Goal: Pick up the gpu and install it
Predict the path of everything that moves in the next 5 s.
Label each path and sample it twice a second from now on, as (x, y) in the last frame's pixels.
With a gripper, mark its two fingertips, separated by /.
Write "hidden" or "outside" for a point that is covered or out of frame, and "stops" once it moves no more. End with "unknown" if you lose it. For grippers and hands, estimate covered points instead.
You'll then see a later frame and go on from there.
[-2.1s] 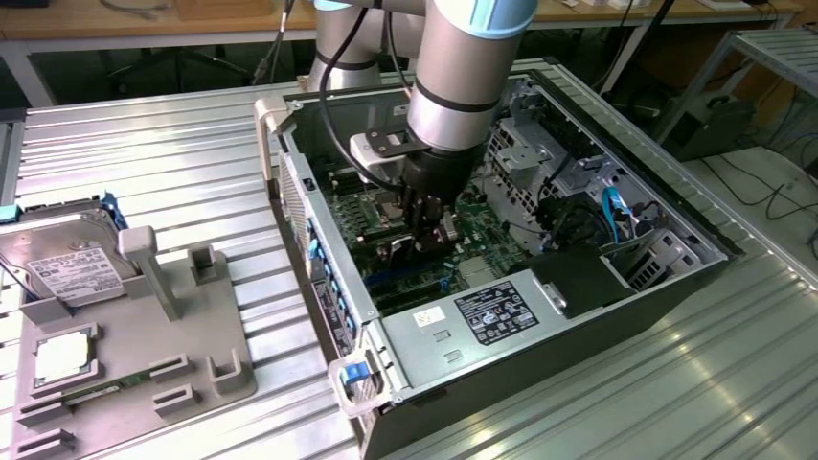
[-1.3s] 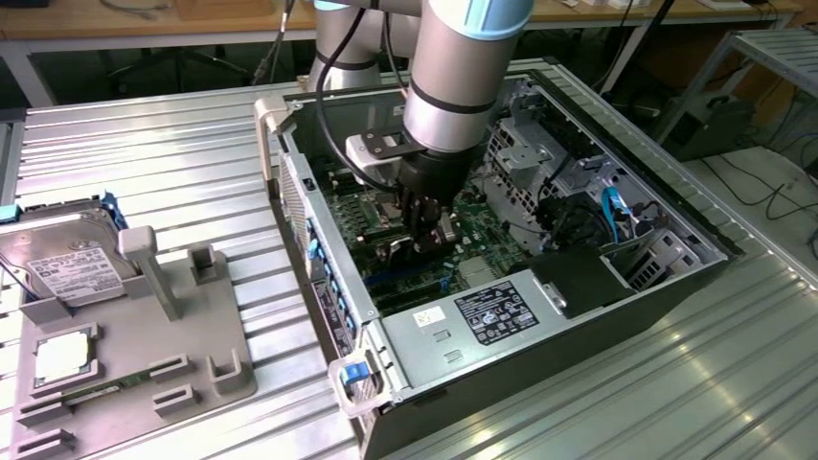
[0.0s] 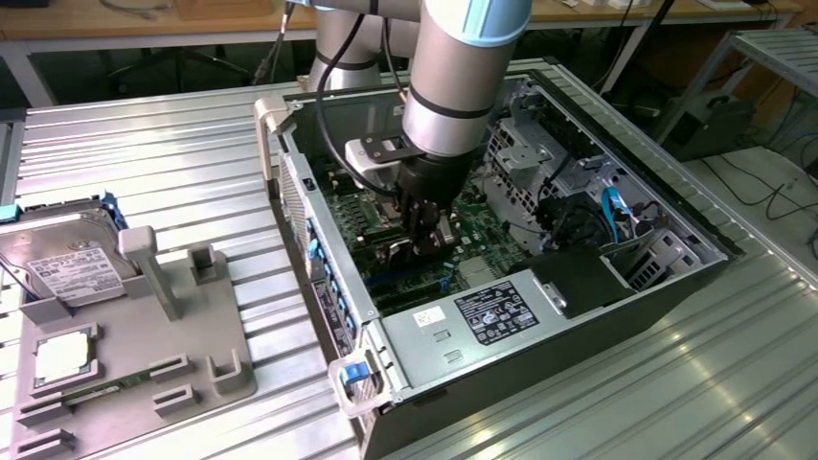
gripper: (407, 246)/(412, 257) (407, 247)/(412, 257) (406, 247)/(412, 257) (404, 249)/(409, 259) (403, 251)/(409, 261) (403, 251)/(409, 261) (404, 242)/(412, 256) (408, 230)/(416, 245) (410, 222)/(418, 238) (413, 228)/(415, 232) (414, 230)/(414, 230)

